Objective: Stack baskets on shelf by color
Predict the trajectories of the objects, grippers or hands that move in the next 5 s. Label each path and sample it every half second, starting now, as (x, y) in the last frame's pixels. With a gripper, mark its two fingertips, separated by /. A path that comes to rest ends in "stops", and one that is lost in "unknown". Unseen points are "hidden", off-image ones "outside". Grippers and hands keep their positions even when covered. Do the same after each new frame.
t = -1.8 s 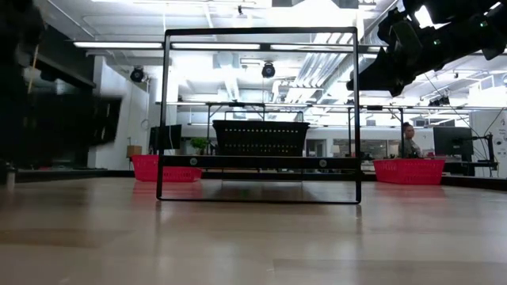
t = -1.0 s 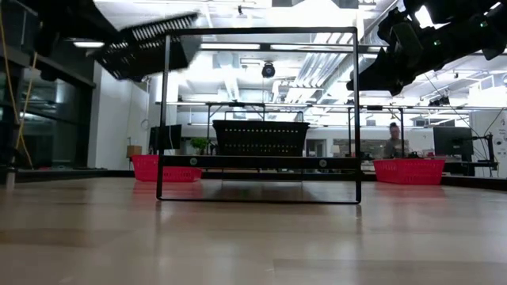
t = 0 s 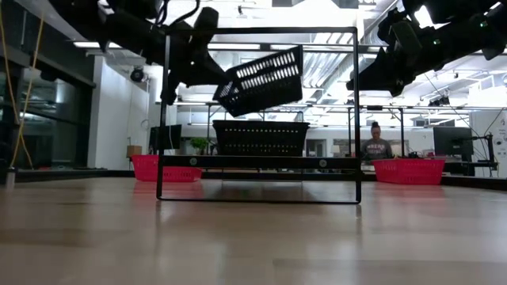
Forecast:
black plastic basket: (260, 81) (256, 81) (258, 88) (261, 99) (262, 123) (262, 135) stops
robot's left gripper: (227, 78)/(227, 78) (218, 74)/(218, 74) (226, 88)/(226, 88) (226, 89)/(227, 88) (225, 89)/(231, 85) (220, 58)/(227, 49) (219, 66)/(220, 65) (217, 47)/(217, 46) (219, 36)/(219, 36) (219, 35)/(219, 35) (219, 31)/(219, 31)
robot's right gripper: (347, 87)/(347, 87) (347, 87)/(347, 87) (347, 87)/(347, 87) (347, 88)/(347, 88) (347, 88)/(347, 88) (347, 88)/(347, 88) (347, 88)/(347, 88) (346, 83)/(350, 86) (389, 140)/(403, 137) (379, 127)/(394, 128) (380, 149)/(390, 152)

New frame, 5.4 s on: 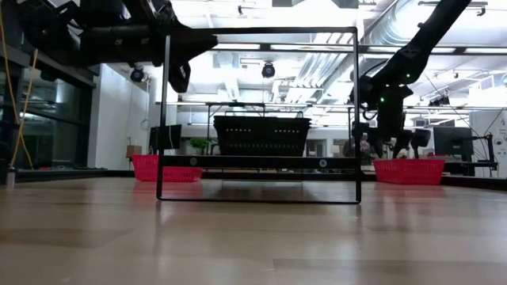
red plastic basket: (409, 171) (406, 166) (403, 161) (401, 160) (403, 165) (404, 169) (405, 171) (401, 158) (382, 103) (336, 69) (308, 68)
robot's left gripper: (219, 41)/(219, 41) (218, 41)/(218, 41) (218, 41)/(218, 41) (218, 41)/(218, 41) (218, 41)/(218, 41) (218, 41)/(218, 41) (218, 40)/(218, 40) (218, 40)/(218, 40) (218, 35)/(218, 35) (214, 10)/(214, 10) outside
robot's right gripper: (381, 157)/(392, 159) (384, 155)/(394, 158) (382, 161)/(391, 164) (381, 167)/(391, 170) (377, 160)/(387, 164) (374, 164)/(383, 168) (373, 164)/(382, 168) (375, 156)/(376, 157) (363, 81)/(363, 81) (334, 6)/(334, 6) (335, 22)/(335, 22)

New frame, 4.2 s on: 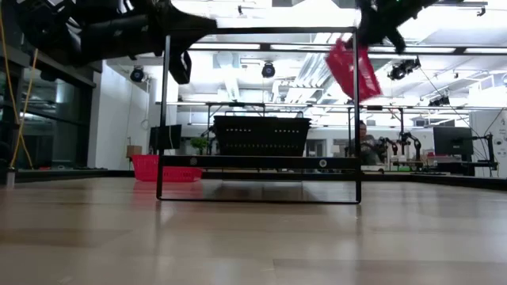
red plastic basket: (353, 70) (324, 68) (296, 67) (279, 79) (270, 102) (255, 114) (248, 123) (244, 129) stops
robot's left gripper: (217, 24)/(217, 24) outside outside outside outside outside outside outside outside (184, 81)/(184, 81) (182, 96)/(182, 96)
robot's right gripper: (347, 50)/(347, 50) (337, 5)/(337, 5) (343, 35)/(343, 35) (339, 77)/(339, 77) (332, 105)/(332, 105) (312, 107)/(312, 107) (312, 112)/(308, 111) (324, 106)/(309, 101) (330, 59)/(326, 59) (350, 90)/(350, 90) (335, 77)/(335, 77)

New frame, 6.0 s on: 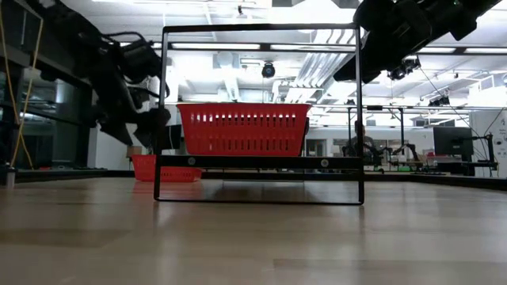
red plastic basket: (166, 168) (166, 168) (171, 129) (178, 89) (199, 61) (227, 53) (233, 56) (232, 61) (234, 65) (236, 69) (236, 72)
robot's left gripper: (129, 142)/(144, 143) (132, 159)/(147, 159) (145, 146)/(146, 146) (150, 72)/(150, 72) (177, 59)/(177, 59) (200, 68)/(200, 68) (202, 59)/(202, 59) (204, 62)/(204, 62) (202, 60)/(202, 60) (204, 70)/(204, 70) (201, 69)/(201, 69)

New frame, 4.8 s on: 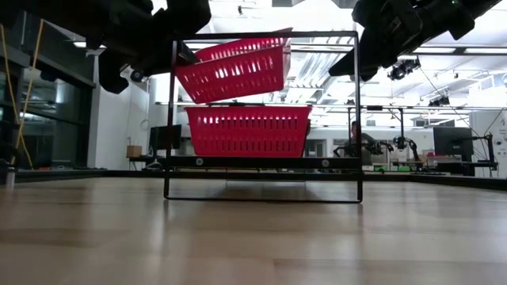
red plastic basket: (234, 69) (239, 77) (244, 92) (245, 129) stops
robot's left gripper: (201, 69)/(201, 69) (209, 77)/(210, 77) (206, 78)/(214, 74) (196, 45)/(210, 40) outside outside outside outside outside outside (39, 63)/(39, 63)
robot's right gripper: (331, 73)/(331, 73) (331, 73)/(331, 73) (330, 74)/(330, 74) (330, 74)/(330, 74) (326, 62)/(326, 62) (323, 51)/(323, 51) (323, 52)/(323, 52) (324, 53)/(324, 53) (328, 62)/(328, 62) stops

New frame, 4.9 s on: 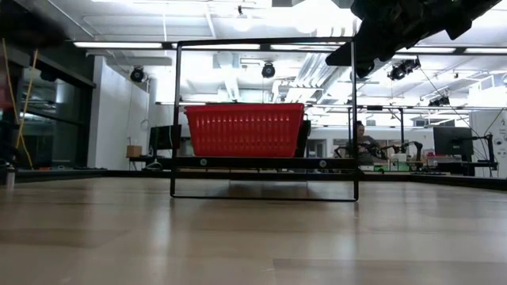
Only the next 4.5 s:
red plastic basket: (2, 85) (85, 82) (167, 79) (250, 75) (243, 77) (247, 100) (247, 109) (247, 109) (244, 114) (241, 121)
robot's left gripper: outside outside (211, 56)/(211, 56) (218, 78)/(218, 78) (211, 79)/(211, 79) (214, 77)/(224, 72) (220, 54)/(236, 42) (245, 32)/(246, 32) outside outside
robot's right gripper: (328, 62)/(328, 62) (328, 64)/(328, 64) (328, 67)/(328, 67) (335, 79)/(335, 79) (337, 82)/(337, 82) (337, 81)/(337, 81) (335, 79)/(335, 79) (306, 38)/(306, 38) (261, 67)/(261, 67) (253, 92)/(253, 92)

